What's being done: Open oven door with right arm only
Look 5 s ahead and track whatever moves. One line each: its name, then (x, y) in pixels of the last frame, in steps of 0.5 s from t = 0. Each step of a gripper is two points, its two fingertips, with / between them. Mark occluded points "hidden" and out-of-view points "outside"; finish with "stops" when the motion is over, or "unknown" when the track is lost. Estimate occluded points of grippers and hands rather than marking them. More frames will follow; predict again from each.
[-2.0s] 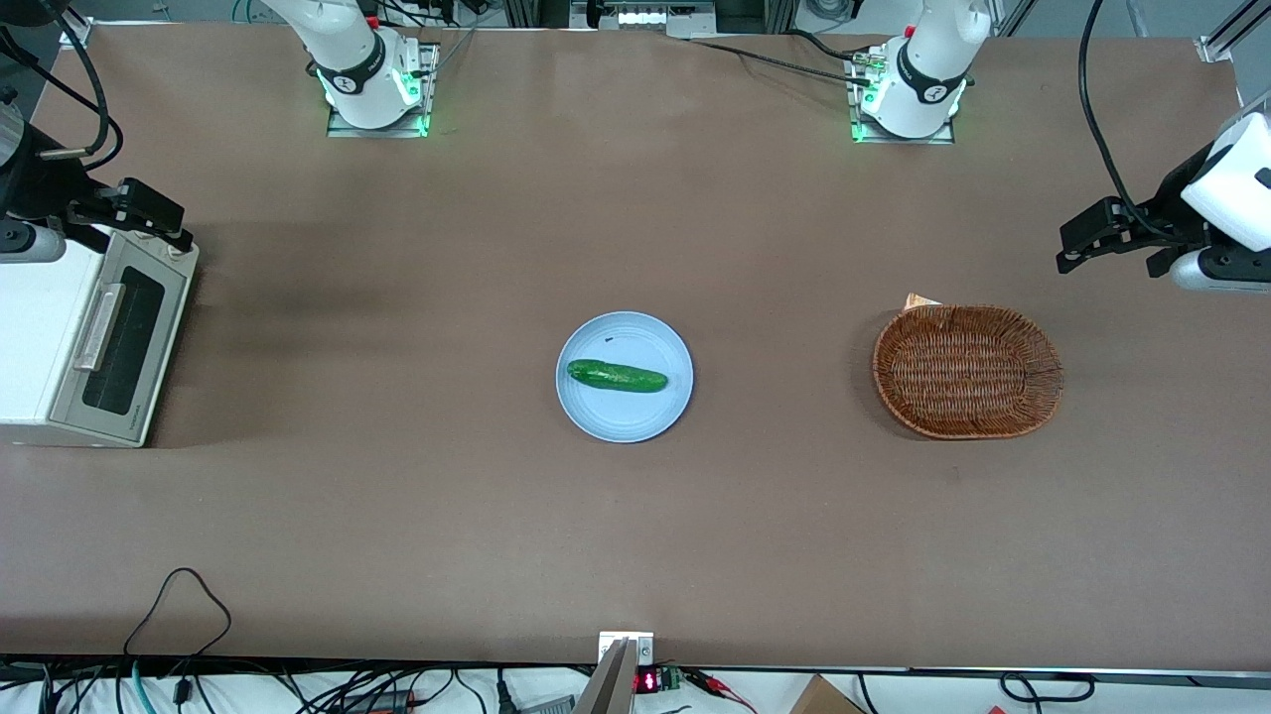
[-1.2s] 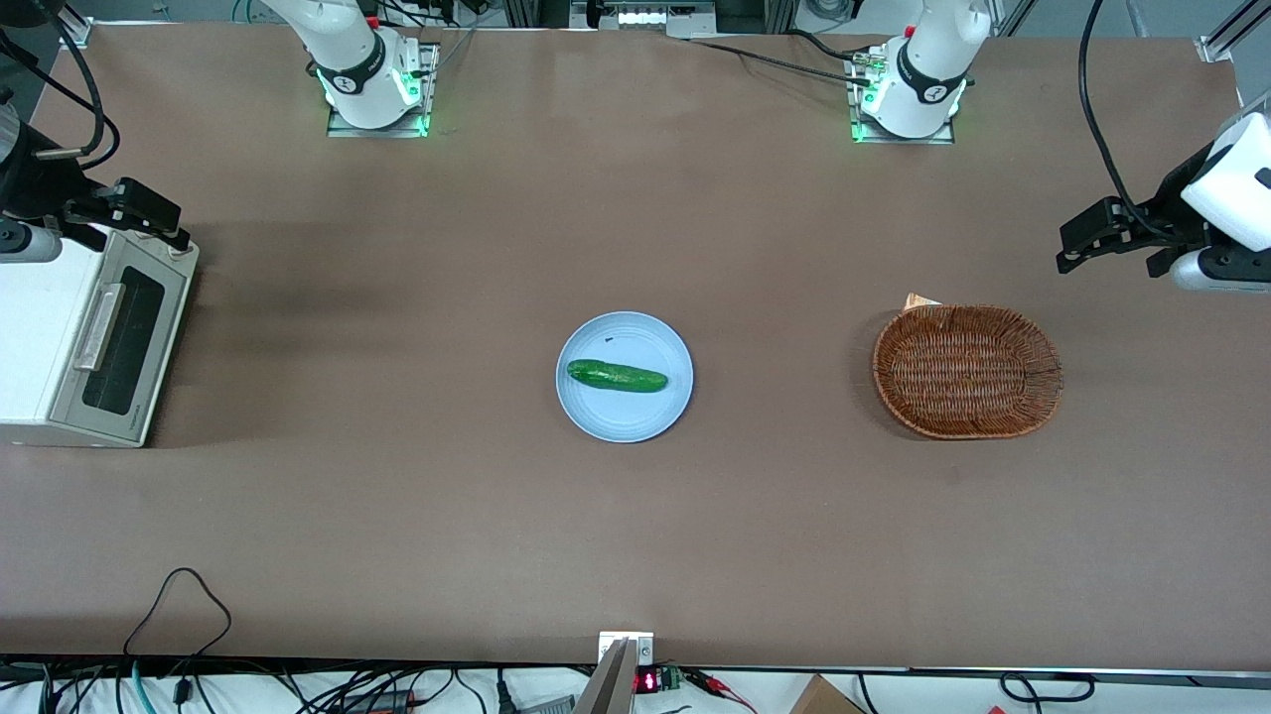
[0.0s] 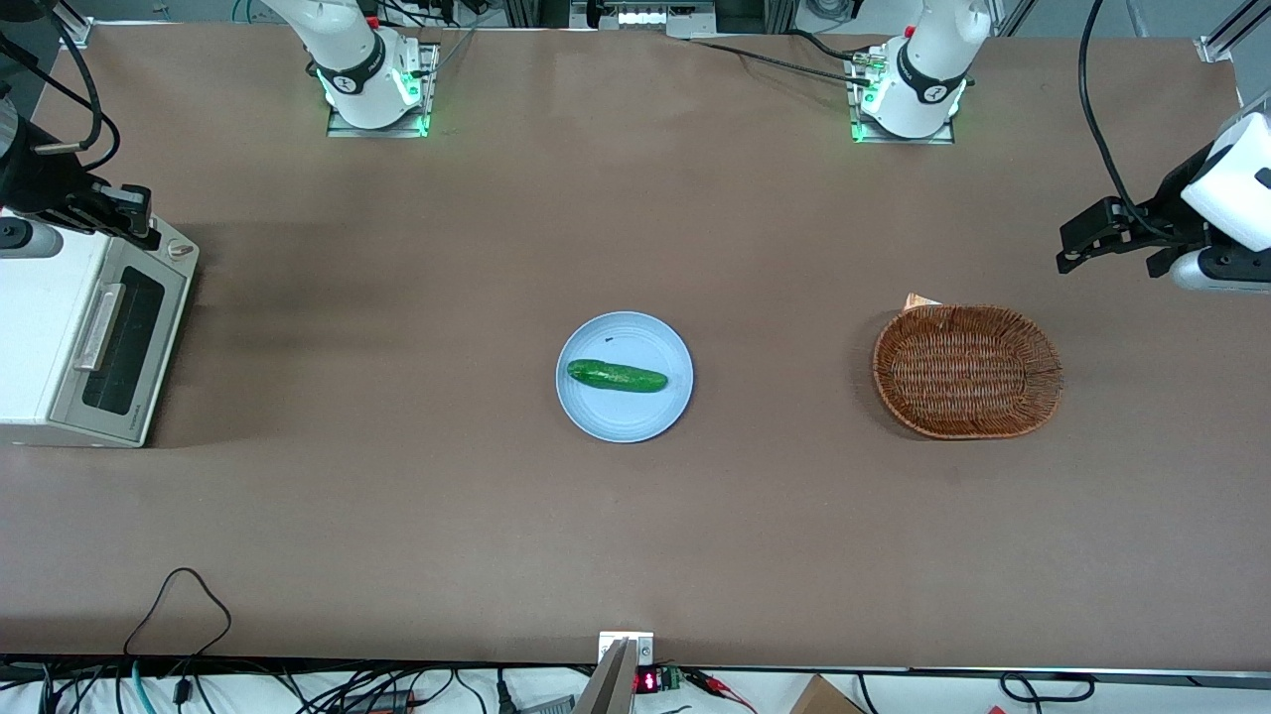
gripper: (153, 242)/(154, 242) (153, 242)/(154, 242) (132, 242)/(133, 242) (69, 265)/(70, 265) (95, 315)/(96, 315) (97, 327)/(98, 328) stops

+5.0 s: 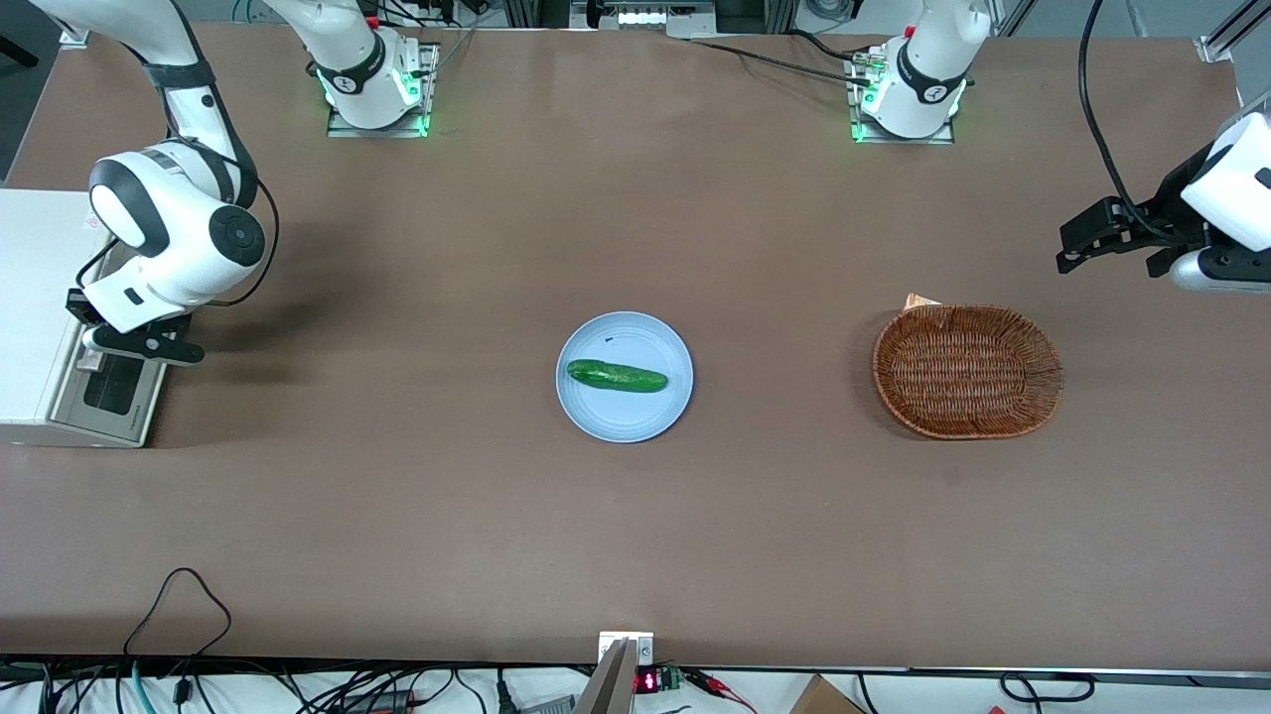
toaster oven door: (121, 339) (130, 341) (150, 343) (174, 348) (188, 352) (196, 356) stops
gripper: (95, 331)/(96, 331) (113, 336)/(114, 336) (152, 345)/(153, 345) (205, 358)/(205, 358) (225, 363)/(226, 363) (237, 366)/(238, 366) (243, 368)/(244, 368) (251, 372)/(251, 372) (252, 372)/(252, 372) (253, 374)/(256, 374) (283, 381)/(296, 384)

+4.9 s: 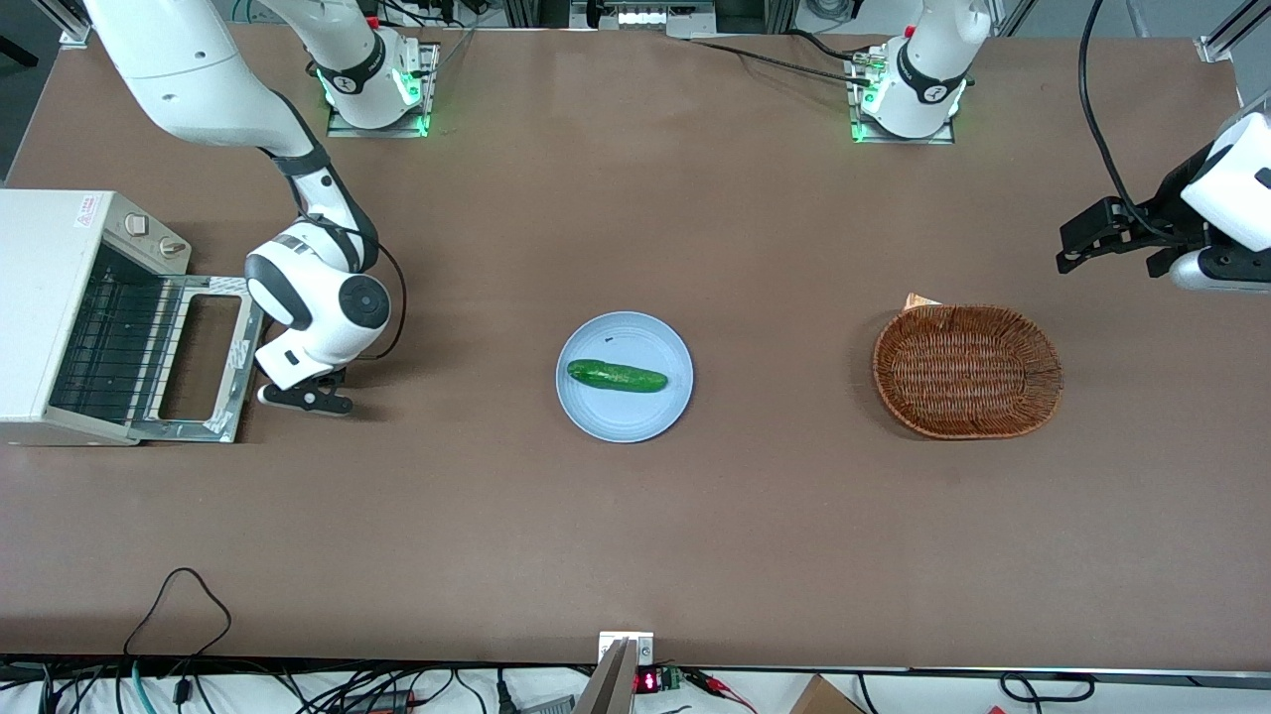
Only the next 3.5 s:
gripper: (276, 381)/(289, 383) (263, 366)/(283, 368) (200, 339)/(248, 342) (124, 306)/(192, 311) (116, 286)/(186, 288) (138, 244)/(209, 244) stops

